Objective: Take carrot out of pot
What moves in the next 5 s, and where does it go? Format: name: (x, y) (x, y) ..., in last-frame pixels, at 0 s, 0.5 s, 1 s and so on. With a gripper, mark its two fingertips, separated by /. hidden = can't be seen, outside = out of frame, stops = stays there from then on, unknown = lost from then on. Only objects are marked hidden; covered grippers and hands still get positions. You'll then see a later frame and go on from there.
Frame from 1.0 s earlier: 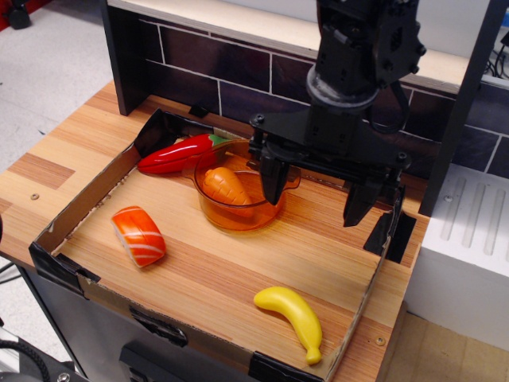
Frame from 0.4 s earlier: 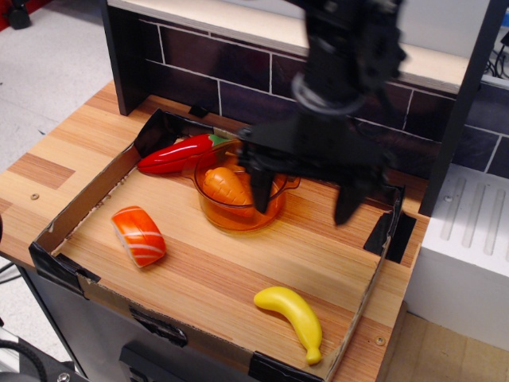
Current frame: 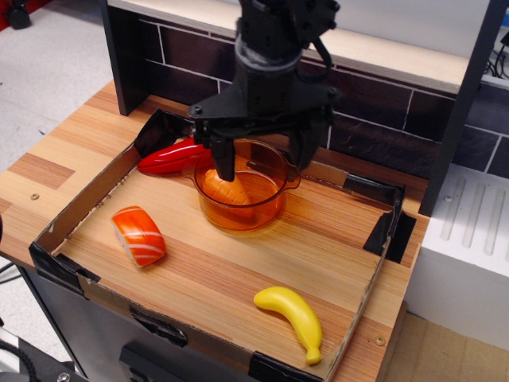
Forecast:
orange toy carrot: (228, 191) (228, 191) (228, 191) (229, 190) (235, 187) (243, 180) (250, 140) (301, 210) (330, 271) (329, 277) (336, 270)
black robot gripper: (227, 181)/(301, 169) (215, 179)/(274, 155) (222, 192)/(266, 163) (219, 204)/(264, 177) (222, 206)/(266, 181) (230, 203)/(262, 185) (239, 167)/(268, 146) (286, 235)/(323, 216) (313, 296)/(352, 279) (309, 297)/(357, 275) (302, 294)/(357, 268)

